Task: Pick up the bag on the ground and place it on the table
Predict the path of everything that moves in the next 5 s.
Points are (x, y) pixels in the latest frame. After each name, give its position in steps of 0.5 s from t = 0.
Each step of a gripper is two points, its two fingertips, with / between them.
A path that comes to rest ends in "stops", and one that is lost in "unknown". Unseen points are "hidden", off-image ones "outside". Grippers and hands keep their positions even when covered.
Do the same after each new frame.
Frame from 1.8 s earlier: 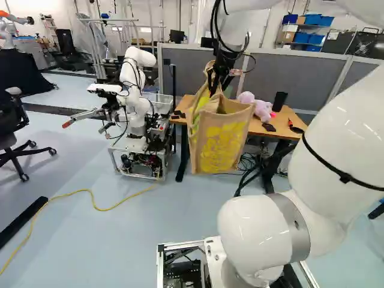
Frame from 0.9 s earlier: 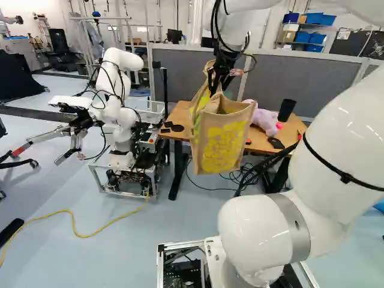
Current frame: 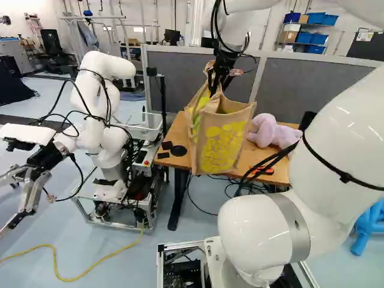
burlap tote bag with yellow print: (218, 128) (217, 128) (217, 128) (216, 131) (213, 134) (211, 135) (211, 135) (211, 135) (211, 135) (209, 129) (206, 122)
right gripper: (212, 98)/(217, 98) (212, 98)/(217, 98) (211, 98)/(216, 99) (210, 99)/(217, 100) (203, 98)/(223, 99) (197, 95)/(227, 98) (198, 93)/(228, 96) (199, 89)/(231, 93) stops

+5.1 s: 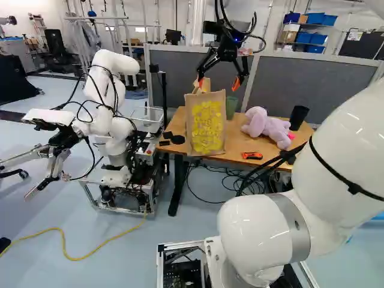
burlap tote bag with yellow print: (205, 120) (203, 114) (201, 108) (199, 103) stops
right gripper: (200, 87)/(233, 91) (200, 87)/(233, 91) (200, 87)/(233, 91) (200, 87)/(233, 91) (200, 87)/(233, 91) (200, 88)/(233, 92) (200, 91)/(232, 94) (199, 96)/(230, 99) (198, 102)/(229, 104) (198, 108)/(228, 109) (197, 115)/(227, 116)
left gripper: (0, 173)/(25, 199) (14, 159)/(44, 178) (27, 145)/(63, 157) (38, 135)/(76, 142) (41, 132)/(79, 139) stops

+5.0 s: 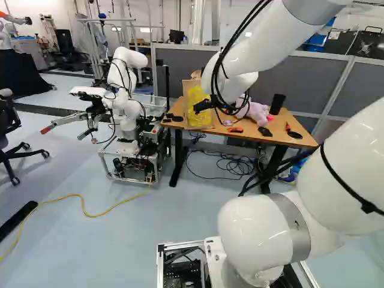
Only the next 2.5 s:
right gripper: (197, 115)/(227, 116) (197, 121)/(227, 122) (197, 127)/(227, 127) (197, 131)/(228, 132) (198, 134)/(229, 134) (199, 136)/(229, 137)

